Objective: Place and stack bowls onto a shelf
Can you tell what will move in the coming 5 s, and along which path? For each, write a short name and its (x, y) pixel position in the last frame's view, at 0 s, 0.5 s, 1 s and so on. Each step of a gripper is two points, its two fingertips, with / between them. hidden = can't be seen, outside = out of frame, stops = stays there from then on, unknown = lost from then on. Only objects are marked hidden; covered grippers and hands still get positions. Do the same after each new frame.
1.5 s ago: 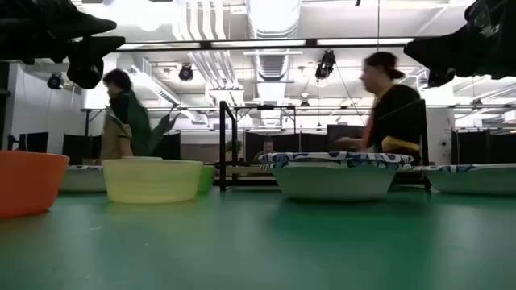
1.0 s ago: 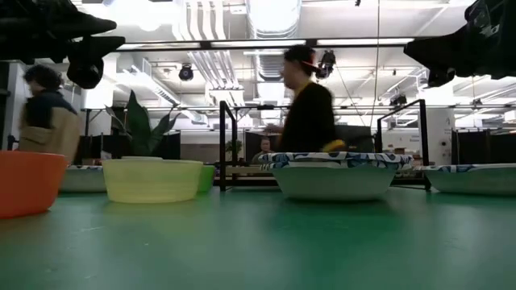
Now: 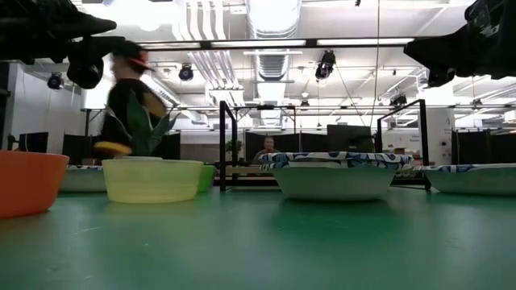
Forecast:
robot's left gripper: (124, 41)/(117, 28) (124, 41)/(117, 28) (125, 35)/(118, 23) outside outside outside (146, 54)/(146, 44) (109, 94)/(101, 88) (148, 136)/(138, 137) (146, 165)/(139, 166) (145, 157)/(145, 157)
robot's right gripper: (404, 62)/(402, 63) (404, 62)/(402, 63) (404, 62)/(402, 63) (409, 58)/(407, 60) (421, 13)/(417, 17) outside/(394, 0) (393, 9)/(391, 12) (393, 11)/(391, 14) (393, 15)/(391, 17) stops

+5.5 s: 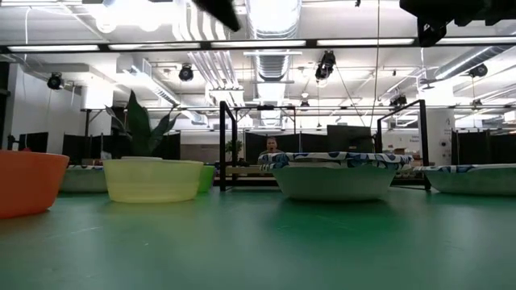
yellow plastic bowl: (152, 180) (152, 180) (152, 180) (155, 178) (168, 167) (241, 103) (281, 111) (277, 138) (279, 154) stops
robot's left gripper: (239, 29)/(239, 29) (231, 54)/(231, 54) (160, 130)/(157, 129) (146, 174)/(138, 173) (154, 167)/(154, 167) (261, 51)/(261, 51) (288, 102)/(288, 102) (286, 132)/(286, 132) (280, 132)/(284, 134) (266, 94)/(270, 95) (234, 89)/(235, 88)
robot's right gripper: (394, 18)/(391, 20) (394, 20)/(392, 23) (394, 23)/(392, 25) (395, 24)/(392, 26) (395, 24)/(392, 26) (395, 24)/(392, 26) (394, 26)/(392, 28) (394, 29)/(392, 32) (394, 29)/(392, 31) (393, 32)/(391, 35) (381, 60)/(380, 62)

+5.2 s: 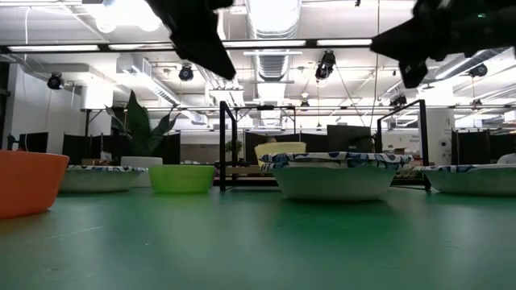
yellow plastic bowl: (281, 154) (281, 154) (280, 154) (273, 156) (268, 156) stops
blue-patterned paper bowl: (335, 174) (335, 174) (335, 174) (335, 174) (335, 174) (335, 174) (335, 174) (335, 174) (336, 174) (334, 175) (321, 164)
blue-patterned paper bowl: (335, 180) (335, 180) (335, 180) (335, 180) (335, 180) (335, 180) (335, 180) (335, 180) (335, 180) (332, 181) (322, 181)
robot's left gripper: (232, 77)/(234, 74) (207, 63)/(207, 57) (193, 81)/(192, 79) (183, 85)/(182, 85) (177, 77)/(177, 77) (171, 85)/(169, 86) (165, 91)/(163, 93) stops
robot's right gripper: (368, 53)/(367, 56) (327, 57)/(327, 59) (311, 115)/(312, 116) (304, 161)/(305, 160) (294, 155)/(295, 155) (270, 99)/(271, 101) (325, 136)/(327, 138) (331, 146)/(337, 149) (345, 163)/(356, 165) (346, 165)/(351, 166) (337, 150)/(337, 150)

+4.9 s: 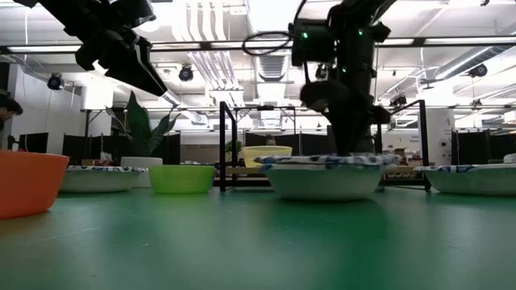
blue-patterned paper bowl: (327, 176) (293, 118) (391, 26) (506, 170) (514, 179) stops
blue-patterned paper bowl: (324, 181) (315, 180) (315, 180) (315, 180) (315, 180) (315, 180) (315, 179) (321, 167) (330, 148) (339, 129) (340, 135)
robot's right gripper: (342, 159)/(343, 159) (316, 119)/(317, 120) (392, 67)/(392, 67) (514, 138)/(513, 139) (456, 124)/(457, 128) (325, 139)/(328, 142) (326, 167)/(329, 167) (324, 174)/(324, 174) (331, 125)/(332, 126) (341, 105)/(341, 105) (346, 116)/(346, 116)

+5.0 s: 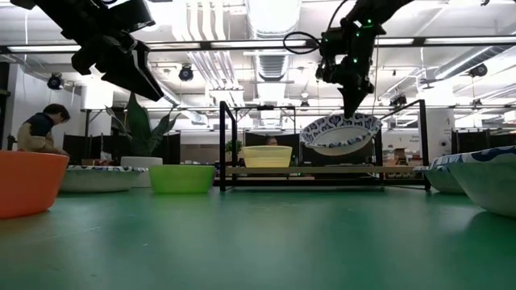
blue-patterned paper bowl: (340, 135) (347, 144) (339, 145) (339, 154) stops
green plastic bowl: (182, 179) (182, 179) (182, 179) (182, 179) (182, 179) (182, 179) (182, 179) (182, 179) (182, 179) (181, 179) (209, 129)
robot's left gripper: (162, 96)/(159, 98) (162, 96)/(159, 98) (162, 96)/(159, 98) (162, 96)/(159, 98) (169, 90)/(167, 91) (182, 96)/(183, 94) (187, 132)/(189, 133) (185, 154)/(187, 157) (184, 168)/(185, 173) (184, 172)/(184, 173) (202, 126)/(202, 126)
robot's right gripper: (346, 116)/(346, 116) (350, 126)/(350, 126) (343, 125)/(344, 125) (345, 123)/(347, 124) (323, 90)/(323, 93) (336, 67)/(334, 69) (339, 34)/(335, 35) (373, 27)/(369, 29) (389, 19)/(385, 21) stops

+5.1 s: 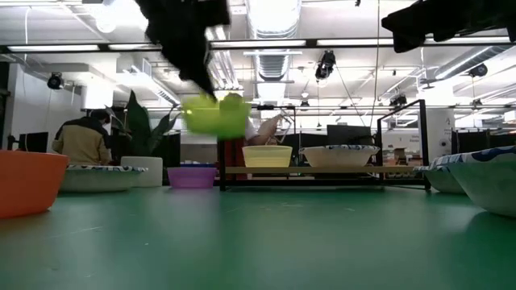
green plastic bowl: (216, 117) (261, 62) (269, 98) (272, 121) (271, 133) (269, 142) (269, 151) stops
robot's left gripper: (217, 99)/(217, 99) (261, 49)/(261, 49) (277, 94)/(277, 94) (277, 112)/(277, 112) (274, 128)/(274, 128) (274, 133)/(274, 133) (272, 134)/(273, 136) (267, 98)/(267, 98) (231, 70)/(227, 66) (203, 62)/(201, 58) (200, 69)/(196, 65)
robot's right gripper: (388, 20)/(384, 22) (388, 20)/(384, 22) (388, 19)/(384, 21) (388, 21)/(385, 23) (388, 21)/(384, 24) (388, 22)/(385, 24) (388, 22)/(385, 24) (388, 22)/(384, 24) (371, 35)/(369, 37) (353, 65)/(352, 68) (434, 128)/(438, 128)

